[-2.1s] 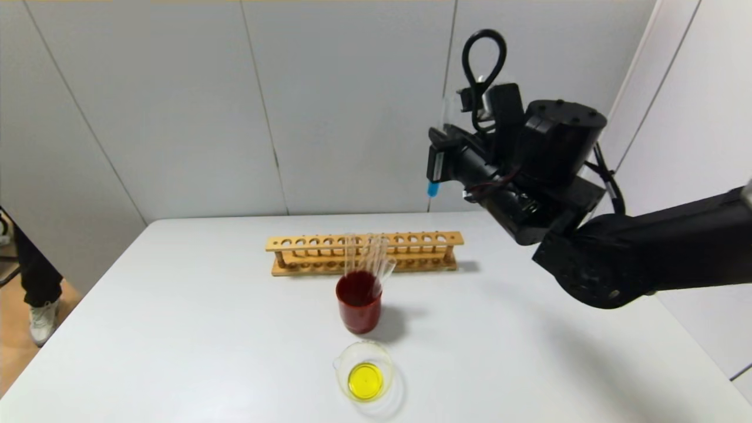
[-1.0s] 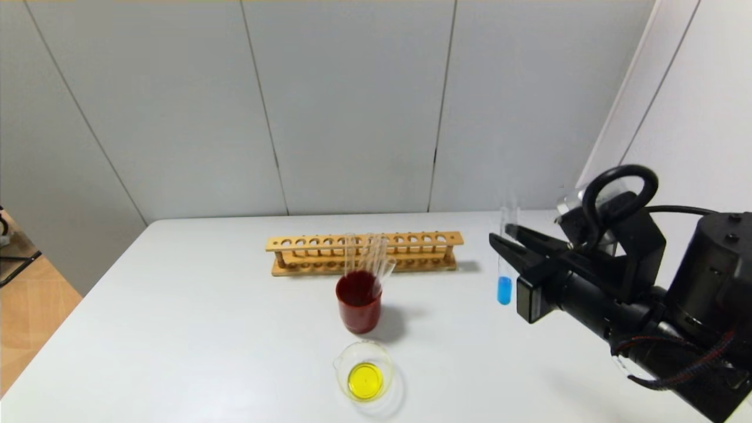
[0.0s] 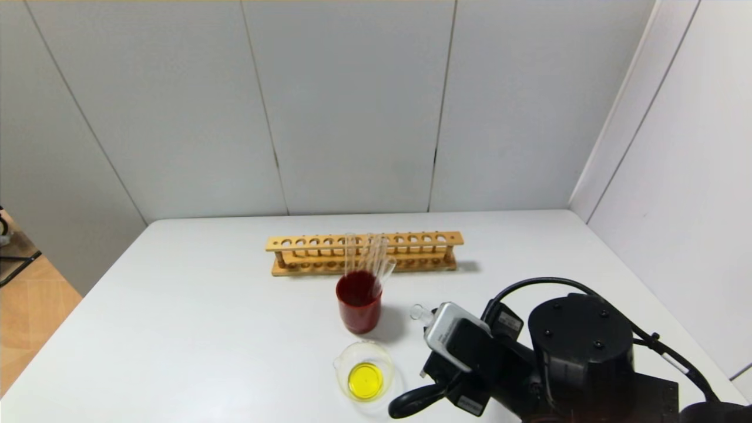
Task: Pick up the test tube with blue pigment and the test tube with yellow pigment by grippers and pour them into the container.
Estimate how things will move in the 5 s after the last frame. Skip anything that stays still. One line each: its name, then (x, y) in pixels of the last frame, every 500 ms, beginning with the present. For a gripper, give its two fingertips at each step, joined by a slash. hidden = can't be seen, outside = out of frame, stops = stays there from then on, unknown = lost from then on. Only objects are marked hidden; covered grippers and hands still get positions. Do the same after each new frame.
test tube with blue pigment: (454, 336) (444, 342) (435, 338) (429, 337) (423, 338) (422, 340) (420, 335) (418, 329) (415, 325) (410, 324) (407, 321)
black robot gripper: (432, 331)/(444, 314) (420, 340)/(423, 319) (417, 349)/(417, 329) (415, 350)/(415, 329) (410, 352)/(407, 331) (408, 356)/(403, 335) (407, 351)/(400, 332) (406, 347)/(398, 328) (405, 344)/(395, 325) (401, 344)/(390, 326) (395, 344)/(383, 327)

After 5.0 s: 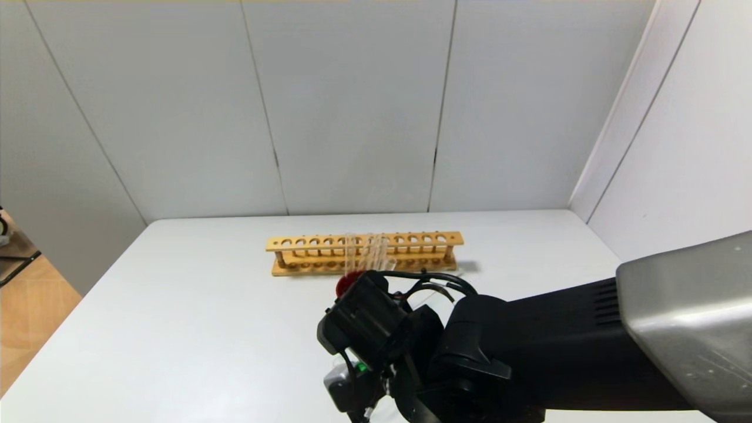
test tube with blue pigment: (407, 321) (406, 317) (405, 313) (405, 314) (402, 313) (392, 308) hidden hidden hidden hidden hidden
black robot gripper: (395, 344)/(383, 327) (391, 344)/(378, 327) (387, 343)/(374, 327) (384, 346)/(371, 329) (380, 342)/(368, 325) (365, 329)/(357, 310) (330, 277)/(340, 259) (308, 237)/(327, 223) (310, 246)/(329, 234) (321, 276)/(338, 263) (322, 260)/(339, 247)

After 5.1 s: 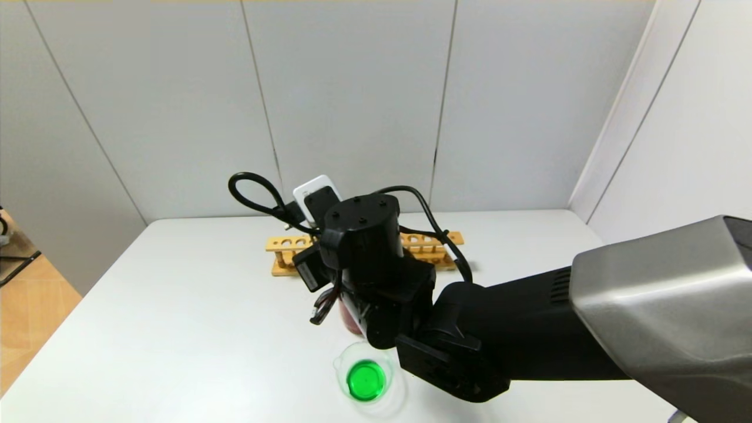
black robot gripper: (322, 256)/(338, 243) (322, 268)/(338, 256) (324, 284)/(340, 271) (325, 289)/(342, 277) (325, 290)/(342, 277) (324, 291)/(343, 276) (321, 293)/(347, 274) (321, 251)/(377, 216) (401, 139)/(468, 141) (692, 48)/(751, 59) outside

